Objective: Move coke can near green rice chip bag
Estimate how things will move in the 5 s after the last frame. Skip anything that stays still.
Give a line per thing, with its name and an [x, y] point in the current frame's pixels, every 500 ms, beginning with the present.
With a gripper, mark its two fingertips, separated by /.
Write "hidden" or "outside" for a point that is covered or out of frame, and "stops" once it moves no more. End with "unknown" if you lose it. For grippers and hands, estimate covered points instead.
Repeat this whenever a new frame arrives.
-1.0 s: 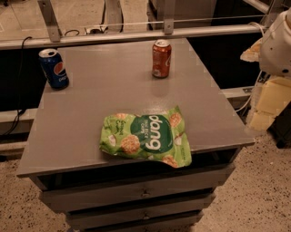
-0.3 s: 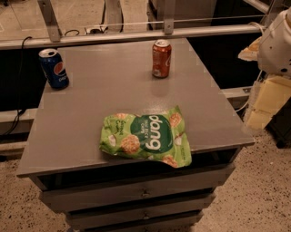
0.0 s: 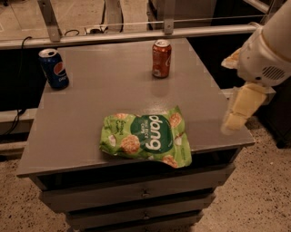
red coke can: [161, 59] [161, 59] [161, 59] [161, 59] [161, 59] [161, 59] [161, 59] [159, 58] [158, 58] [155, 58] [155, 56]
robot gripper: [226, 130]/[223, 64] [195, 118]/[200, 63] [176, 99]/[189, 54] [167, 83]/[185, 44] [156, 71]/[180, 39] [151, 68]/[170, 41] [151, 65]/[164, 45] [152, 62]/[161, 47] [151, 61]/[160, 47] [148, 61]/[159, 45] [151, 56]/[156, 46]

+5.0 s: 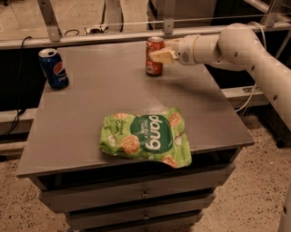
red coke can: [155, 56] [154, 56] [148, 45] [148, 47] [150, 51] [160, 55] [169, 63] [172, 75] [170, 85] [169, 87] [169, 88]
robot gripper: [151, 56]/[156, 46] [150, 56]/[156, 46] [145, 46]/[151, 35] [145, 47]/[151, 36] [146, 51]/[153, 40] [157, 57]/[163, 44] [165, 66]/[171, 52] [168, 77]/[174, 64] [167, 87]/[172, 73] [167, 90]/[172, 77] [177, 88]/[185, 68]

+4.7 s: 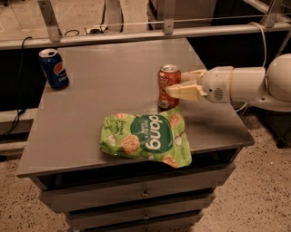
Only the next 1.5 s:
robot gripper: [167, 91]/[172, 78] [181, 87]/[191, 62] [195, 83]/[210, 47] [205, 80]/[222, 36]

